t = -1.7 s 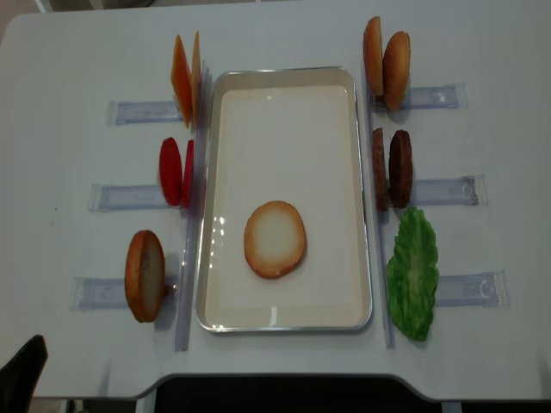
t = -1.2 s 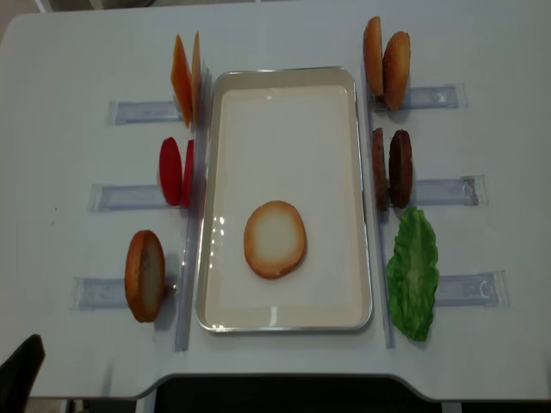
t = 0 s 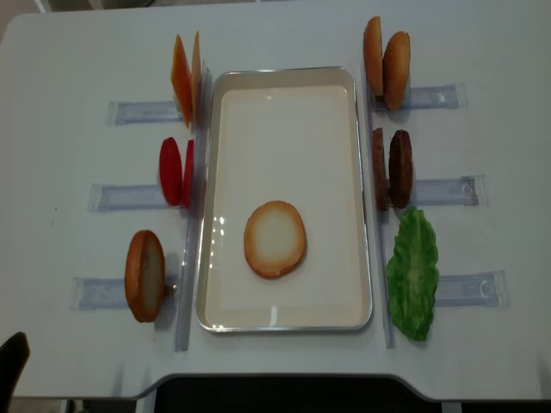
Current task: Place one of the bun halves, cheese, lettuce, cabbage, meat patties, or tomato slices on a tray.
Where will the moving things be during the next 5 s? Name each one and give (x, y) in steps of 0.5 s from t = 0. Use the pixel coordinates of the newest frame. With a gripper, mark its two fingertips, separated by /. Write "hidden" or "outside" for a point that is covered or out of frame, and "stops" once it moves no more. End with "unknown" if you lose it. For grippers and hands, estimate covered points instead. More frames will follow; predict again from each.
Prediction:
left gripper: (18, 333)/(24, 335) (13, 332)/(19, 334) (10, 331)/(16, 333) (6, 330)/(12, 332) stops
right gripper: outside outside outside outside outside (548, 160)/(549, 164) (536, 152)/(548, 157) (491, 174)/(528, 178) (452, 198)/(499, 202) (435, 219)/(481, 222) (426, 252)/(471, 256)

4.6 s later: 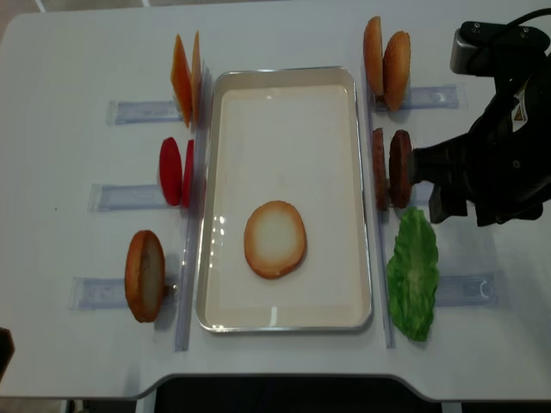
green lettuce leaf: (416, 270) (416, 270) (416, 270) (416, 270) (416, 270) (412, 265) (405, 252) (397, 239) (355, 224) (293, 208) (251, 205)
right gripper: (434, 222)/(480, 225) (424, 259)/(469, 263) (416, 238)/(459, 244) (411, 246)/(453, 250) (406, 254)/(448, 256) (403, 252)/(439, 253) (402, 237)/(426, 238) (401, 222)/(413, 223) (360, 208)/(367, 209) (297, 194)/(303, 196) (255, 192)/(262, 194)

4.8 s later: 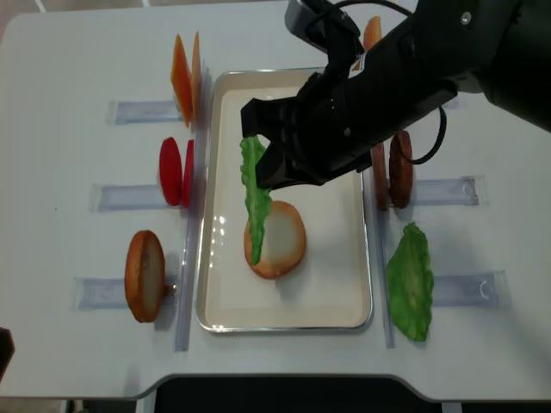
green lettuce leaf: (256, 199) (245, 214) (236, 227) (242, 228) (250, 230) (259, 225) (264, 222) (265, 225) (267, 227) (275, 234) (280, 236)
right gripper: (259, 186)/(265, 188) (250, 202)/(256, 203) (242, 216)/(249, 217) (248, 216)/(255, 217) (256, 218)/(263, 219) (267, 211)/(274, 212) (274, 209)/(281, 209) (277, 212)/(284, 212) (278, 214)/(289, 214) (274, 218)/(311, 218) (294, 198)/(338, 197)

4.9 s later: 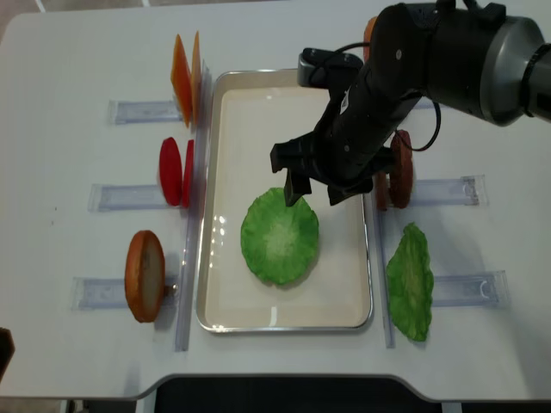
right gripper: (289, 206)/(332, 205) (321, 161)/(370, 154) (362, 117)/(415, 108) (433, 79)/(487, 76) (487, 50)/(542, 52) outside outside outside outside outside outside

